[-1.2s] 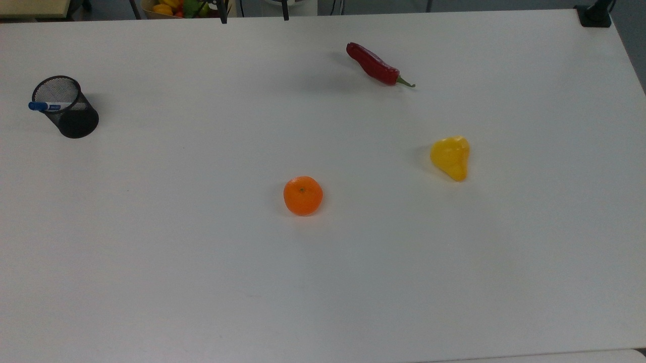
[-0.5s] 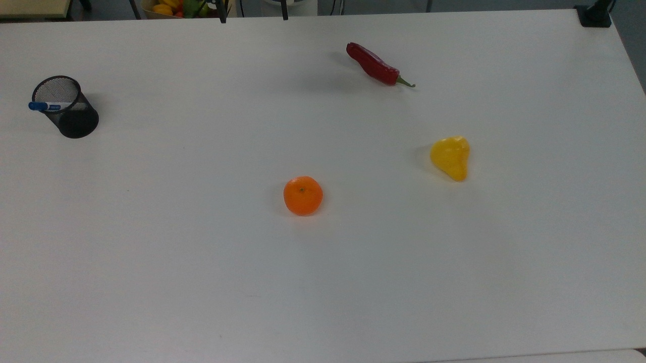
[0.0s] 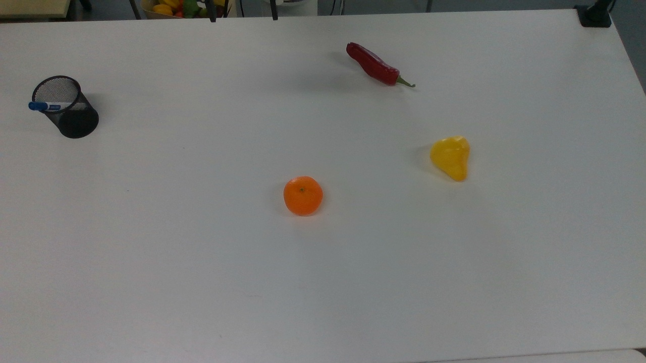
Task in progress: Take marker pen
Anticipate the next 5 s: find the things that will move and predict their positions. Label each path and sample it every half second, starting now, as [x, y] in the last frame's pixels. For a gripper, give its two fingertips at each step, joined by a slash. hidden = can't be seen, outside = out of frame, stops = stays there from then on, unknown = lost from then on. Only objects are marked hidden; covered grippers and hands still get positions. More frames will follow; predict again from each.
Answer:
blue-capped white marker pen: [59, 106] [59, 106] [59, 106] [59, 106] [59, 106] [59, 106] [59, 106] [56, 105] [49, 102] [34, 86] [40, 50]
gripper: [217, 22]/[273, 20] [187, 23]/[244, 24] [101, 29]/[158, 41] [27, 40]/[79, 59] [10, 65]/[48, 84] [17, 81]/[45, 97] [15, 97]/[42, 111] [27, 108]/[45, 116] [31, 110]/[39, 114] [6, 91]/[15, 96] [13, 43]/[23, 47]

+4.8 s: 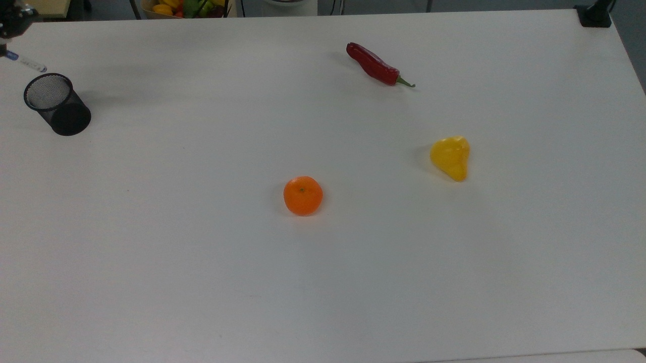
blue-capped white marker pen: [16, 57] [105, 42] [215, 57] [285, 76] [323, 96] [333, 116] [326, 129] [330, 129] [334, 128] [327, 129] [329, 129]
gripper: outside/[3, 57] [90, 42]/[101, 44] [213, 66]/[223, 66] [290, 97]/[300, 95] [326, 117]/[334, 115] [336, 140]/[344, 138] [324, 141]/[358, 133] [314, 118]/[359, 110] [283, 50]/[333, 43] outside outside

